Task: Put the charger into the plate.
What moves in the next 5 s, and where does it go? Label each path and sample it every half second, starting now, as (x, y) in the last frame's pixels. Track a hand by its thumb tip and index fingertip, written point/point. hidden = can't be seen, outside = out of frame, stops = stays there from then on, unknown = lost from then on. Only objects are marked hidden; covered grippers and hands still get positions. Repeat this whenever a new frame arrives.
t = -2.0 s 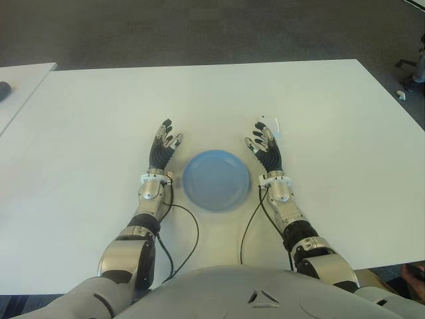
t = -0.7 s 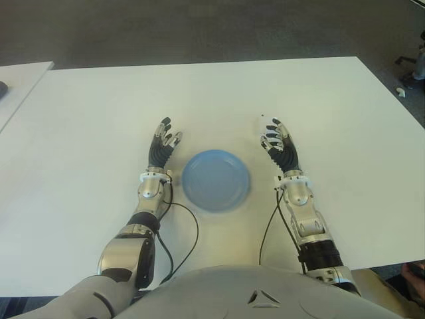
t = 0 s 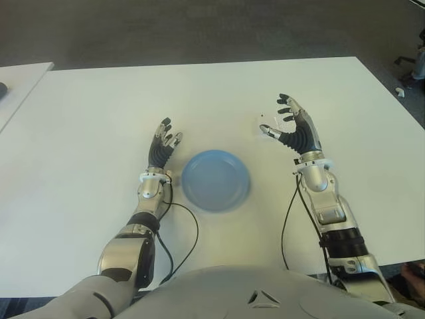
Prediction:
white charger: (270, 128) (270, 128) (270, 128) (270, 128) (270, 128) (270, 128) (270, 128) (267, 128) (263, 129) stops
right robot hand: (260, 126)/(280, 94) (262, 118)/(281, 83) (263, 116)/(280, 83) (263, 117)/(278, 89) (264, 126)/(276, 102) (263, 136)/(273, 114) (262, 140)/(272, 117) (258, 141)/(267, 118) (254, 142)/(263, 118) stops

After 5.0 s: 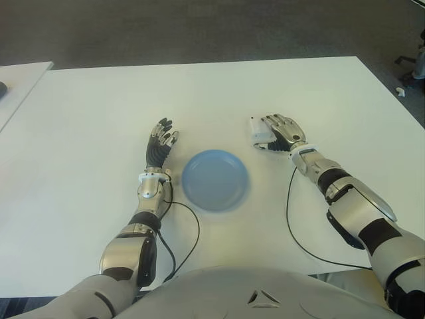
white charger: (262, 130) (254, 136) (253, 144) (256, 154) (256, 158) (257, 156) (259, 151) stops
left robot hand: (177, 132)/(166, 119) (175, 131)/(170, 122) (176, 132)/(173, 123) (176, 132)/(173, 123) (177, 132)/(174, 124) (177, 132)/(175, 124) (178, 132)/(176, 124) (179, 132)/(178, 124) (181, 132)/(181, 125) stops
right robot hand: (254, 146)/(261, 118) (256, 148)/(252, 124) (260, 156)/(250, 133) (264, 167)/(251, 144) (258, 174)/(252, 147) (256, 172)/(253, 146) (260, 166)/(258, 141) (260, 164)/(261, 140) (253, 162)/(255, 137) (250, 159)/(254, 134) (251, 157)/(255, 131)

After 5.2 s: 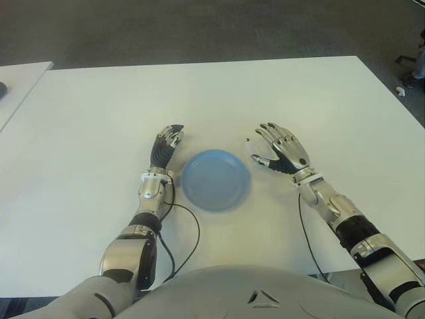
white charger: (258, 151) (258, 151) (258, 151) (255, 152) (252, 155) stops
right robot hand: (251, 156)/(255, 130) (254, 151)/(258, 129) (252, 151)/(256, 129) (249, 153)/(254, 128) (247, 157)/(252, 129) (247, 158)/(251, 129) (248, 158)/(252, 129) (257, 154)/(264, 128) (267, 149)/(277, 126) (275, 146)/(288, 125) (280, 145)/(293, 123)

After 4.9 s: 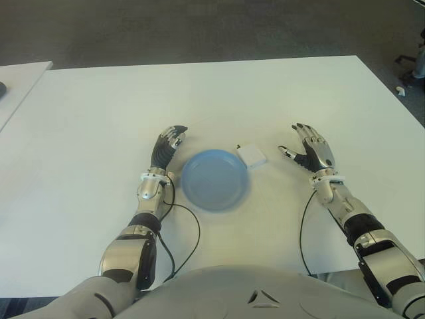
left robot hand: (184, 134)/(187, 128) (184, 134)/(187, 128) (185, 134)/(187, 126) (184, 134)/(187, 126) (183, 133)/(186, 126) (181, 132)/(184, 126) (181, 132)/(183, 125) stops
right robot hand: (278, 147)/(292, 126) (286, 137)/(295, 111) (280, 126)/(282, 94) (271, 139)/(267, 108) (267, 145)/(259, 116) (265, 153)/(256, 125) (263, 165)/(250, 140) (257, 169)/(244, 142) (252, 170)/(240, 144) stops

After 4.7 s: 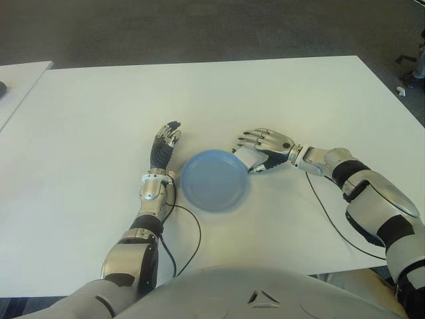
white charger: (249, 157) (248, 156) (249, 157) (251, 156) (252, 154) (253, 154) (254, 150) (258, 135) (259, 121) (248, 126) (236, 136)
left robot hand: (180, 131)/(180, 123) (180, 131)/(181, 124) (180, 131)/(182, 124) (180, 130)/(184, 124) (180, 130)/(185, 125) (180, 130)/(185, 126) (181, 130)/(187, 129) stops
right robot hand: (248, 171)/(236, 144) (248, 170)/(236, 144) (249, 170)/(239, 144) (250, 171)/(242, 144) (250, 172)/(247, 141) (251, 172)/(248, 141) (252, 169)/(249, 137) (254, 155)/(254, 120) (253, 142)/(256, 105) (244, 148)/(245, 109) (234, 158)/(233, 118)

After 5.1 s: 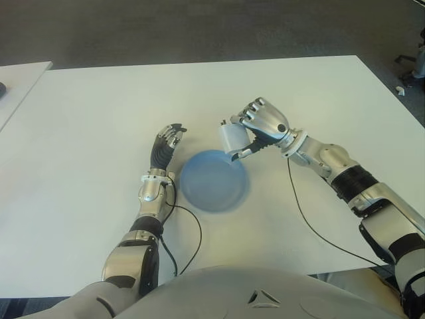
white charger: (234, 138) (224, 152) (221, 158) (214, 165) (208, 173) (203, 179) stops
left robot hand: (181, 132)/(187, 130) (183, 133)/(187, 130) (183, 134)/(187, 130) (185, 135)/(189, 132) (188, 136)/(192, 134) (190, 137)/(194, 136) (190, 137)/(194, 137) (188, 136)/(193, 140) (186, 135)/(187, 125) (183, 134)/(176, 119) (182, 133)/(173, 119)
right robot hand: (232, 159)/(231, 120) (224, 174)/(220, 134) (226, 173)/(213, 140) (227, 172)/(211, 135) (228, 172)/(209, 130) (230, 169)/(209, 123) (236, 140)/(233, 92) (244, 121)/(261, 82) (230, 144)/(244, 118) (236, 140)/(251, 118) (237, 138)/(248, 119)

